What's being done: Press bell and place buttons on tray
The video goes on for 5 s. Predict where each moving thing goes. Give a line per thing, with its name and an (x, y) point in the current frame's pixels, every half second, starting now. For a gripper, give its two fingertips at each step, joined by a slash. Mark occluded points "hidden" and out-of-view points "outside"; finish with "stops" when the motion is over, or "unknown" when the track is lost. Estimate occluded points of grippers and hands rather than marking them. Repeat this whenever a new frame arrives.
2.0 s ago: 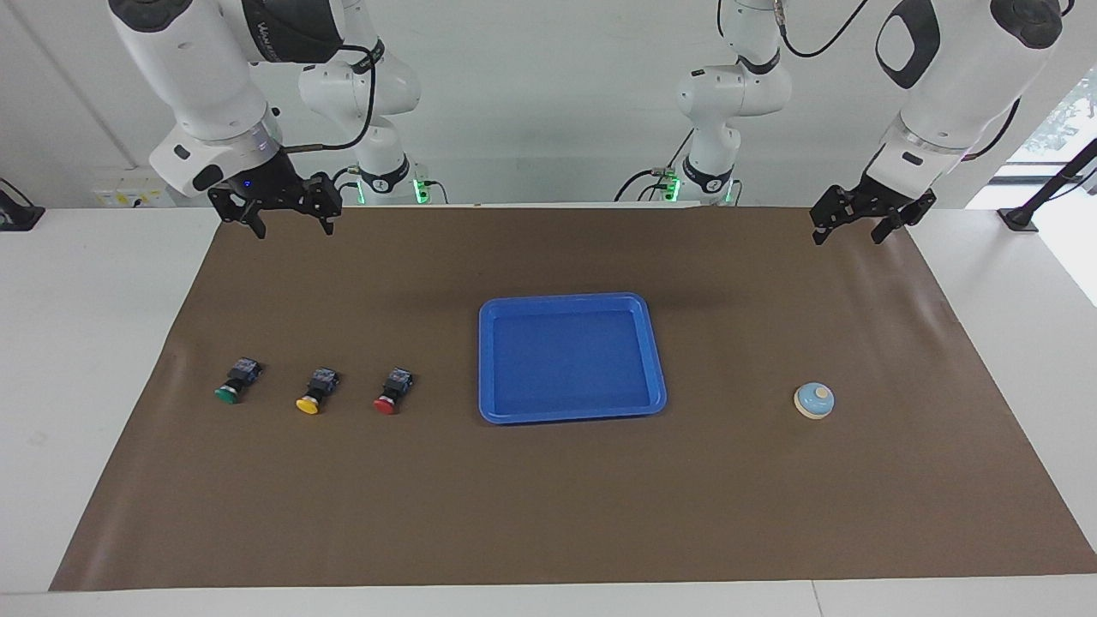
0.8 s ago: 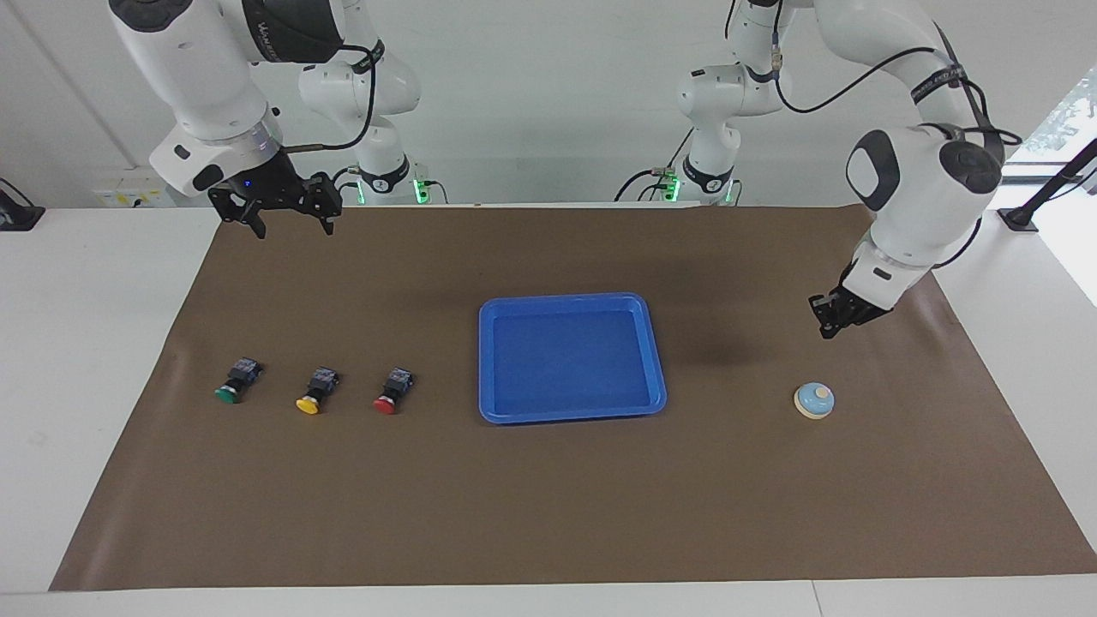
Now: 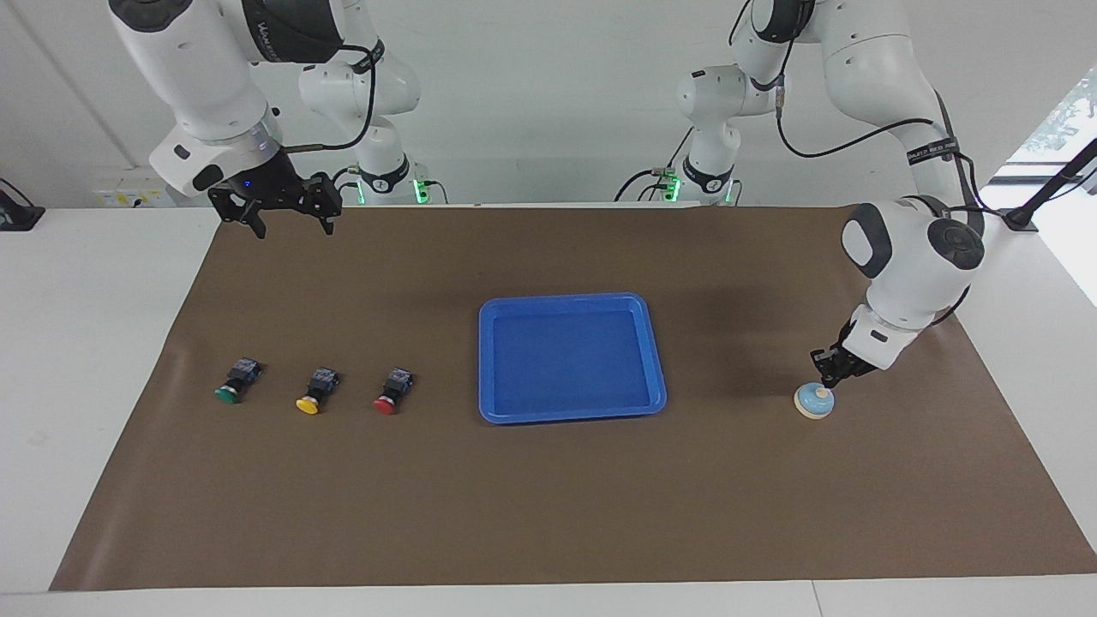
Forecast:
robot's left gripper: (833, 383)/(834, 382) (827, 392)/(828, 392) (826, 375)/(826, 375) (838, 292)/(870, 290) (833, 229)/(887, 227) stops
robot's right gripper: (264, 232)/(327, 229) (264, 232)/(327, 229) (264, 232)/(327, 229) (264, 232)/(327, 229) (264, 232)/(327, 229) (264, 232)/(327, 229) (264, 232)/(326, 229) (266, 231)/(329, 228) (281, 260)/(341, 258) (344, 317)/(397, 320) (369, 356)/(415, 362)

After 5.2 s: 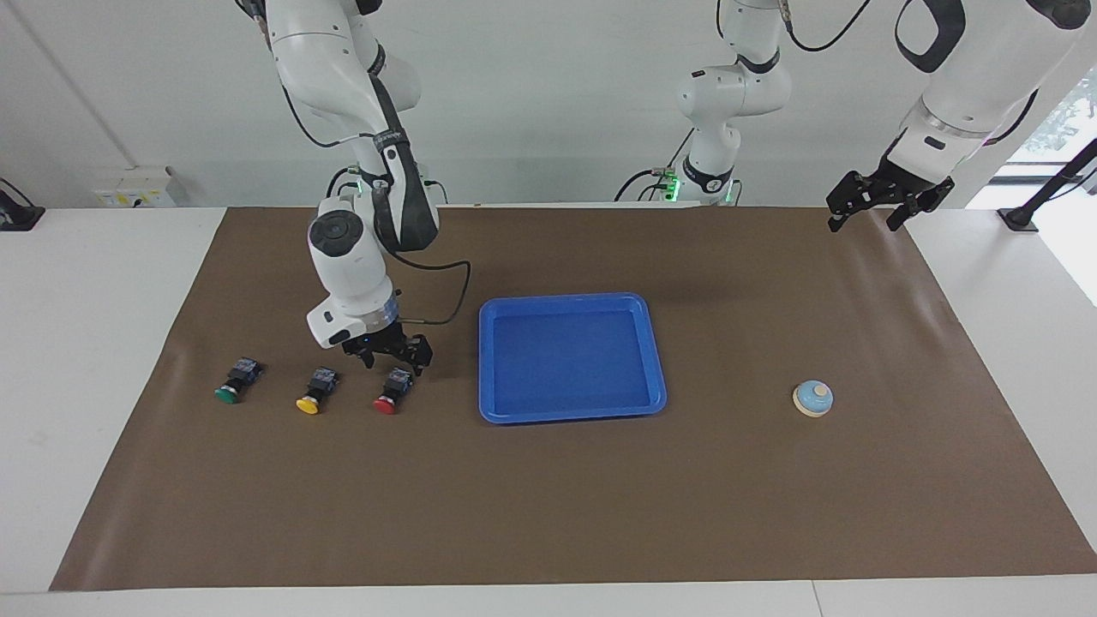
red push button: (394, 391) (394, 391) (389, 394) (413, 376) (489, 352) (512, 358) stops
robot's right gripper: (372, 365)/(417, 372) (378, 378)/(413, 384) (385, 384)/(404, 387) (405, 364)/(426, 367) (483, 341)/(505, 343) (505, 352)/(525, 352) (507, 351)/(528, 352) (476, 343)/(523, 349) (362, 344)/(412, 354) (289, 359)/(337, 371) (290, 378)/(334, 391)

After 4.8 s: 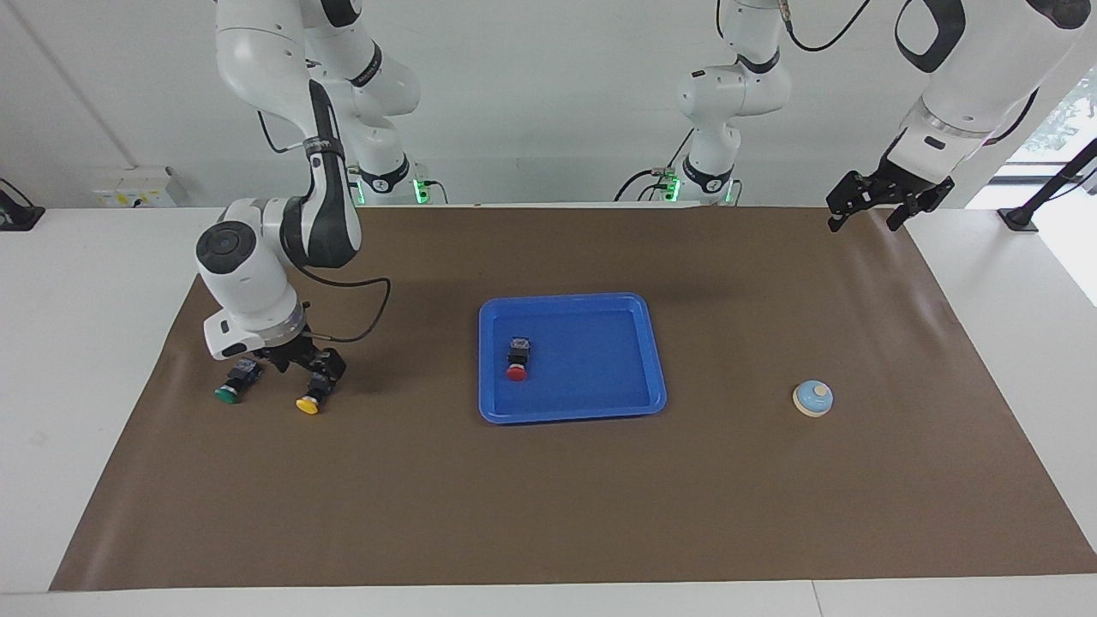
yellow push button: (317, 391) (317, 391) (317, 392) (324, 391) (394, 366) (505, 327) (564, 324) (565, 342) (564, 344) stops
robot's right gripper: (285, 369)/(331, 381) (294, 384)/(337, 396) (309, 390)/(329, 395) (314, 388)/(335, 393) (379, 363)/(402, 368) (497, 323)/(520, 329) (561, 323)/(581, 329) (555, 342)/(575, 347) (555, 344)/(575, 349) (510, 339)/(553, 355) (373, 335)/(423, 351)

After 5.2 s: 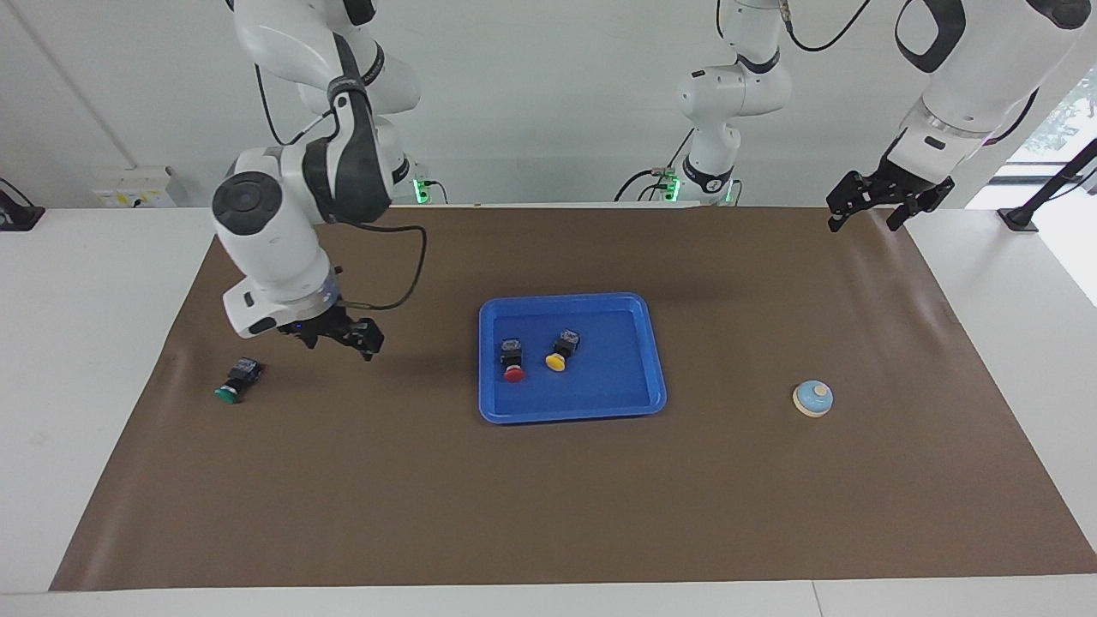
green push button: (238, 381) (238, 381) (238, 381) (238, 381) (238, 382) (264, 379) (369, 364) (494, 334) (582, 318) (601, 322) (612, 324)
robot's right gripper: (311, 344)/(363, 355) (237, 356)/(287, 364) (218, 363)/(266, 372) (214, 374)/(258, 382) (229, 379)/(251, 382) (252, 378)/(275, 380) (360, 359)/(384, 363) (491, 327)/(515, 332) (576, 313)/(598, 318) (592, 323)/(613, 326) (603, 325)/(624, 327)

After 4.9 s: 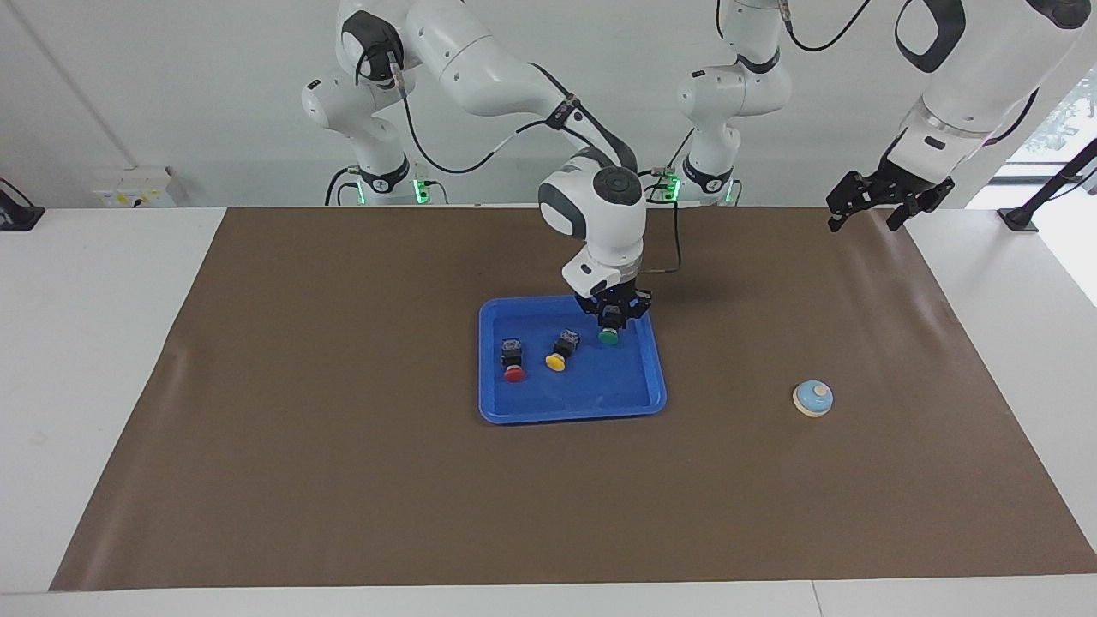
robot's left gripper: (839, 225)/(893, 223) (839, 225)/(893, 223) (839, 225)/(893, 223) (839, 225)/(893, 223) (846, 260)/(876, 258) (847, 347)/(848, 347) (840, 377)/(840, 377) (833, 398)/(833, 398) (832, 401)/(832, 401) (873, 359)/(874, 359) (870, 265)/(900, 264)
robot's right gripper: (603, 324)/(623, 326) (602, 323)/(623, 326) (581, 318)/(625, 329) (450, 324)/(501, 335) (341, 326)/(399, 324) (274, 261)/(335, 257) (247, 229)/(309, 228) (250, 229)/(313, 227) (242, 220)/(306, 219) stops

